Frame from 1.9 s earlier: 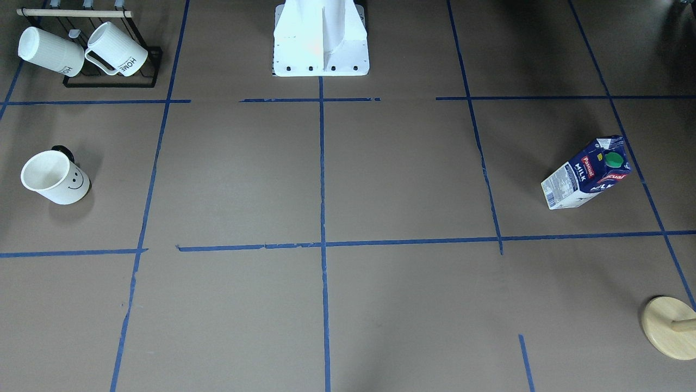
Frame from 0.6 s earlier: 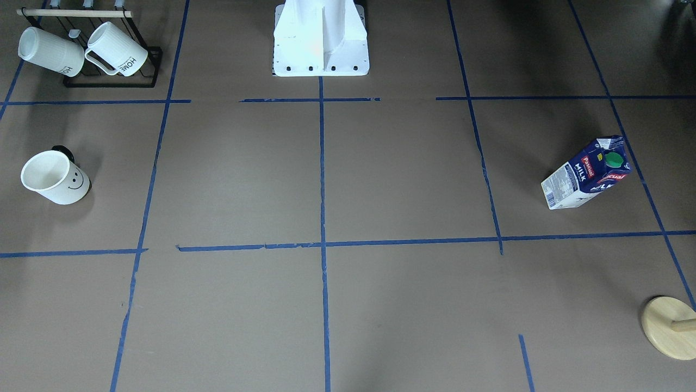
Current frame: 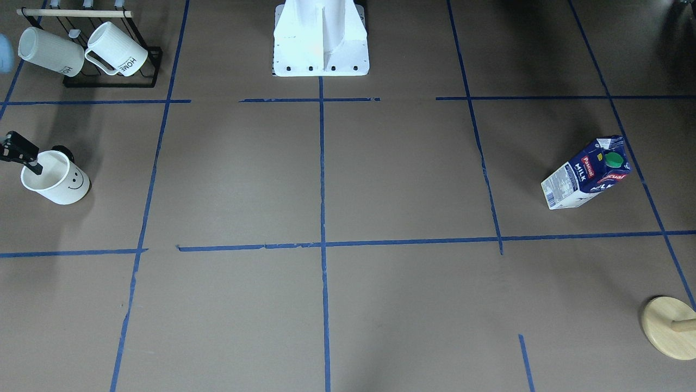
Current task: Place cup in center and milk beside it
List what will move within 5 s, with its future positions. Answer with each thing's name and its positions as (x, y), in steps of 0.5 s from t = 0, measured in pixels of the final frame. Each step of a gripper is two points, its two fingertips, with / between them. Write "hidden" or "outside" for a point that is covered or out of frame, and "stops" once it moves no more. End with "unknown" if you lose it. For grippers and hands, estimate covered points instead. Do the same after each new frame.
white smiley mug with black handle: (55, 176) (55, 176) (62, 178) (105, 183) (183, 190) (260, 197) (294, 201) (300, 203) stops
robot's right gripper: (40, 172)/outside (53, 174)/(15, 181) (44, 182)/(38, 183) (66, 195)/(64, 195) (188, 196)/(186, 196) (254, 200)/(252, 200) (278, 206)/(276, 206) (285, 205)/(279, 205) (281, 201)/(241, 198) (157, 202)/(101, 204) outside

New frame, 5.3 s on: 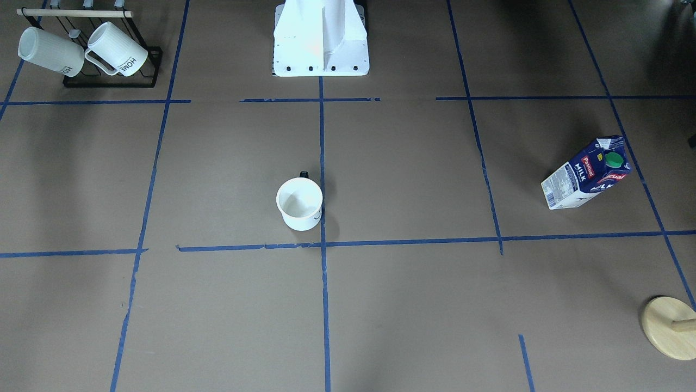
blue and white milk carton: (586, 173) (586, 173) (586, 173) (585, 173) (584, 174) (563, 176) (489, 183) (415, 190) (379, 191) (354, 191) (349, 191)
robot's left gripper: outside/(690, 146) (668, 145)/(627, 142) (639, 147)/(598, 148) (628, 152)/(587, 154) (619, 159)/(579, 161) (598, 166)/(580, 167) (558, 175)/(538, 175) (437, 183)/(417, 183) (374, 177)/(355, 176) (360, 183)/(341, 182) (375, 181)/(332, 179)

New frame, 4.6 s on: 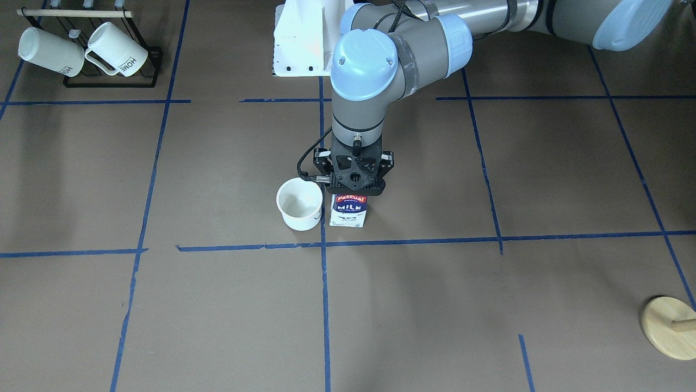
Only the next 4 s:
robot's left gripper: (359, 183)/(340, 183) (381, 180)/(336, 178) (467, 186)/(416, 178) (650, 197)/(598, 182) outside outside outside stops

